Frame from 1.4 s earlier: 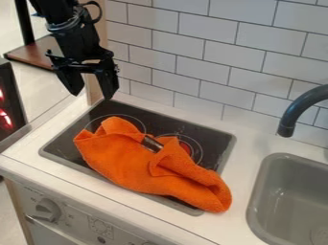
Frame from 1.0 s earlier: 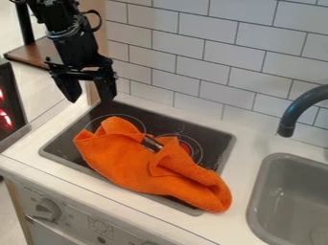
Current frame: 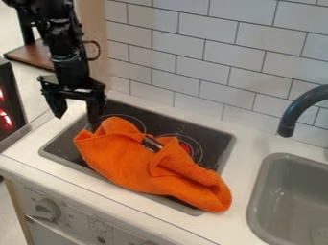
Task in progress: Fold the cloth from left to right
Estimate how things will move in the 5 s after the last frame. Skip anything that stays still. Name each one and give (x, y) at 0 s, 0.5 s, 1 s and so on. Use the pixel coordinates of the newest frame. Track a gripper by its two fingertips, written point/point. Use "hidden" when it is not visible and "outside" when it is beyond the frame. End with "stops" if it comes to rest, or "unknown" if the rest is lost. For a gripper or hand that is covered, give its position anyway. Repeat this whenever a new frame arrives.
orange cloth: (150, 165) (150, 165) (150, 165) (149, 165) (147, 165) (143, 162) (141, 154) (148, 155) (160, 166) (164, 172) (165, 174)
black robot gripper: (59, 118)/(95, 123) (54, 134)/(91, 138) (67, 143)/(101, 144) (81, 150)/(107, 149) (86, 143)/(94, 144) (77, 126)/(86, 128) (87, 105)/(96, 107) (119, 103)/(127, 105) (148, 132)/(157, 135) (161, 154)/(171, 157) (164, 168)/(177, 172)

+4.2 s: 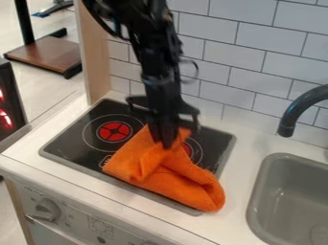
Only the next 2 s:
black robot gripper: (158, 145)/(168, 148) (162, 160)/(173, 163) (166, 174)/(179, 179) (159, 165)/(193, 177) (159, 145)/(202, 158)

